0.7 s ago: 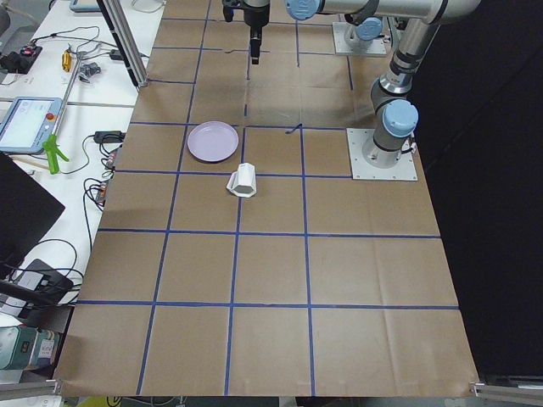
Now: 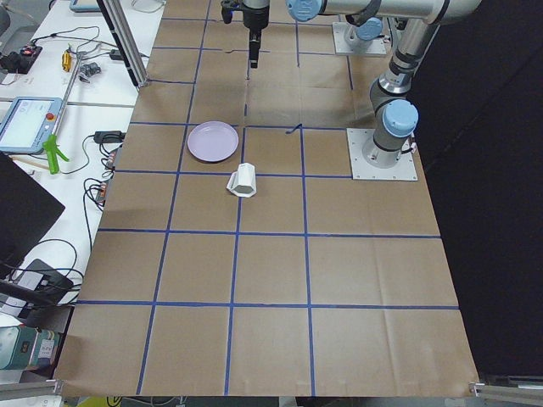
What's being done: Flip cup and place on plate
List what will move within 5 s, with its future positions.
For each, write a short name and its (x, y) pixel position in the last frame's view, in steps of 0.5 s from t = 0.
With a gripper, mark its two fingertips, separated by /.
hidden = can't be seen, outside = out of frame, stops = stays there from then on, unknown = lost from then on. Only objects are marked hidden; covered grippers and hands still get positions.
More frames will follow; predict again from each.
black robot gripper: (254, 68)/(254, 61) (257, 88)/(257, 81) (260, 111)/(260, 103) (262, 143)/(263, 135) (264, 173)/(265, 166) (258, 181)/(260, 171) (253, 188)/(255, 177) (250, 189)/(251, 177) (247, 185)/(247, 172) (246, 181)/(246, 172) (245, 178)/(245, 172)

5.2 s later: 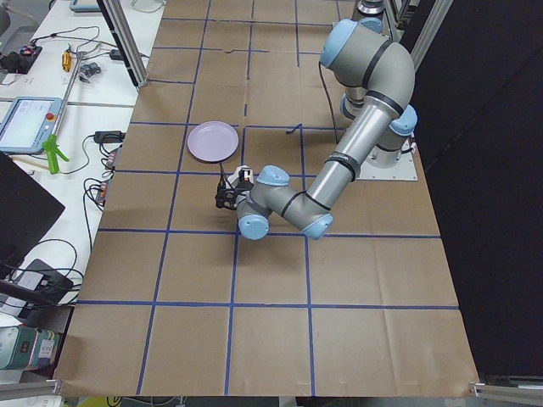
white faceted cup: (242, 179) (228, 161) (215, 143) (208, 134) (210, 133) stops
black robot gripper: (245, 176)/(245, 172) (230, 158)/(230, 155) (214, 140)/(214, 137) (208, 130)/(208, 127) (211, 127)/(211, 125) (214, 125)/(214, 123) (214, 124)/(215, 120) (212, 122)/(214, 116) (219, 107)/(220, 100) (234, 79)/(234, 72) (241, 67)/(241, 61)

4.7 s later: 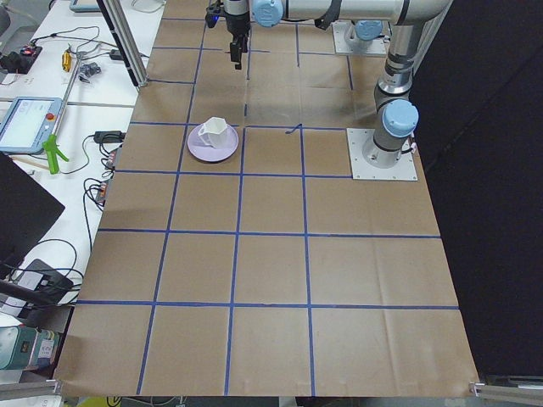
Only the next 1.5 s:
black robot gripper: (238, 70)/(238, 63) (242, 67)/(242, 60) (245, 64)/(246, 57) (248, 61)/(249, 54)

